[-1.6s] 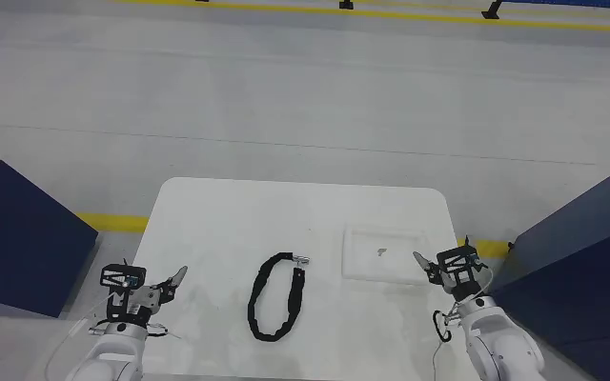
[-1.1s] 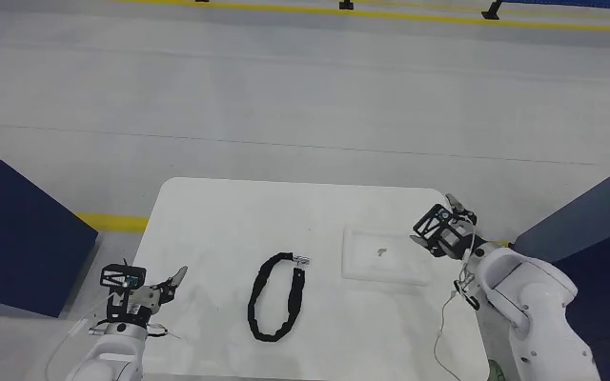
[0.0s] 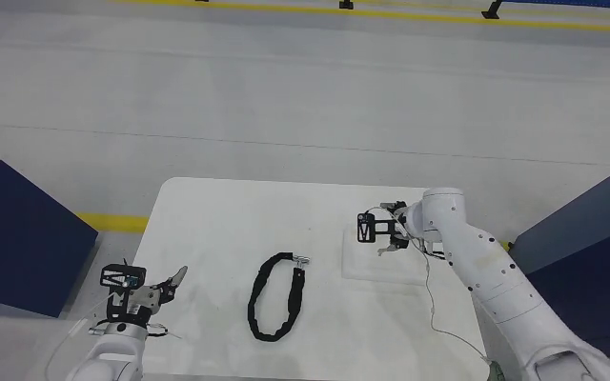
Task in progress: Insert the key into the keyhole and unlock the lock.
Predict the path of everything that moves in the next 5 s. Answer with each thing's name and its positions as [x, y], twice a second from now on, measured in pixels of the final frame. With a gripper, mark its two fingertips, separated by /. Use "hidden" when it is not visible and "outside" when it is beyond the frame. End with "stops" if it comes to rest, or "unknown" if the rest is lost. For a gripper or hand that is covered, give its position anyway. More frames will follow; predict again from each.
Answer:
small silver key: [382, 251] [382, 251] [382, 251] [382, 251] [381, 249] hidden hidden [376, 242] [373, 265] [380, 291] [381, 287]
translucent plastic tray: [385, 254] [385, 254] [385, 254] [385, 254] [384, 252] [377, 248] stops
right gripper: [378, 251]/[381, 205] [379, 251]/[382, 220] [379, 252]/[382, 235] [379, 252]/[381, 243] [379, 249]/[380, 244] [376, 244]/[377, 242] [376, 244]/[377, 241] [378, 245]/[379, 242] [377, 265]/[378, 262] [386, 290]/[387, 291] [387, 286]/[388, 289]

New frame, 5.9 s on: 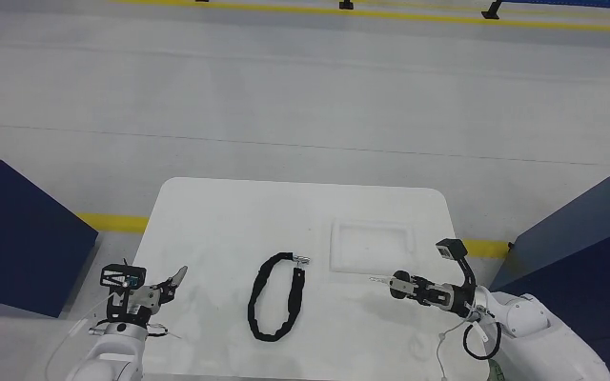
black chain lock: [276, 295] [276, 295] [276, 295] [276, 295] [276, 295] [276, 295] [276, 295] [277, 294] [277, 291] [276, 281] [275, 267]
left gripper: [125, 260]/[186, 267] [196, 235]/[242, 258] [236, 228]/[272, 253] [247, 230]/[281, 256] [255, 236]/[284, 262] [271, 244]/[288, 270] [278, 249]/[287, 267] [279, 251]/[284, 260] [279, 248]/[284, 257] [275, 240]/[279, 248] [268, 229]/[271, 235]

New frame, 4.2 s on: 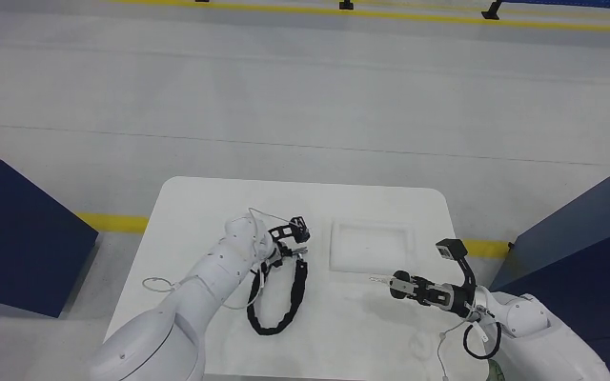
black chain lock: [277, 290] [276, 276] [274, 262] [272, 238] [271, 218] [276, 226] [290, 240] [296, 252] [303, 259] [305, 269] [305, 276]
left gripper: [279, 247]/[284, 255] [272, 236]/[276, 243] [265, 225]/[268, 230] [266, 213]/[268, 219] [270, 204]/[271, 211] [275, 209]/[275, 216] [283, 217]/[282, 224] [289, 228]/[288, 235] [294, 234]/[293, 240] [295, 247]/[295, 253] [294, 255]/[294, 261]

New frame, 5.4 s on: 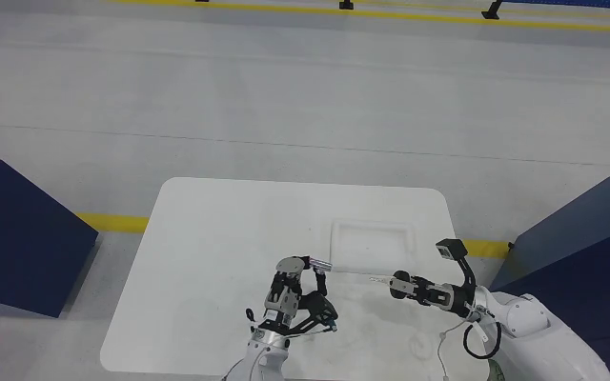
small silver key: [381, 280] [381, 280] [370, 281] [357, 276] [348, 272] [343, 271] [341, 270] [339, 269] stops
right gripper: [390, 281]/[390, 284] [390, 281]/[390, 284] [379, 282]/[379, 284] [366, 278]/[366, 281] [356, 274]/[356, 276] [351, 272]/[351, 275] [348, 272]/[348, 274] [346, 271]/[346, 274] stops

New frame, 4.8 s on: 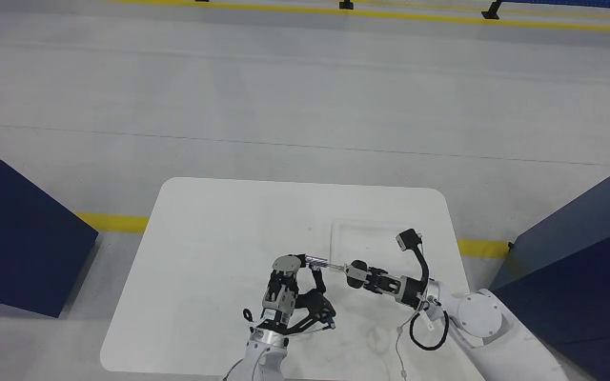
small silver key: [337, 267] [337, 265] [339, 265] [340, 266] [341, 268] [347, 270] [355, 272] [362, 265] [367, 261] [366, 267] [366, 272]
black chain lock: [302, 281] [302, 280] [302, 280] [304, 281] [306, 282] [309, 282] [312, 282] [311, 280] [309, 282] [310, 286] [312, 291]
left gripper: [289, 259]/[289, 265] [289, 258]/[289, 264] [290, 259]/[290, 265] [292, 261]/[292, 266] [296, 262]/[295, 268] [301, 264]/[300, 270] [306, 266]/[305, 271] [305, 267]/[304, 272] [305, 274]/[303, 280] stops
right gripper: [345, 269]/[345, 271] [345, 267]/[345, 270] [347, 267]/[347, 270] [347, 269]/[347, 272] [349, 271]/[349, 274] [353, 273]/[353, 276] [362, 276]/[362, 279] [369, 270]/[369, 273] [374, 266]/[374, 269] [373, 271]/[373, 274] [373, 277]/[373, 280]

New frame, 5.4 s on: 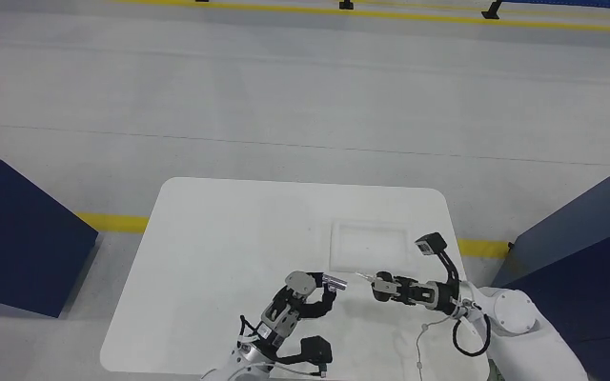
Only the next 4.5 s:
small silver key: [365, 276] [361, 281] [356, 285] [353, 283] [351, 278] [348, 278] [347, 278] stops
right gripper: [373, 281]/[373, 284] [368, 285]/[368, 288] [364, 288]/[364, 291] [360, 286]/[360, 289] [357, 282]/[357, 284] [355, 281]/[355, 284] [354, 282]/[354, 285] stops

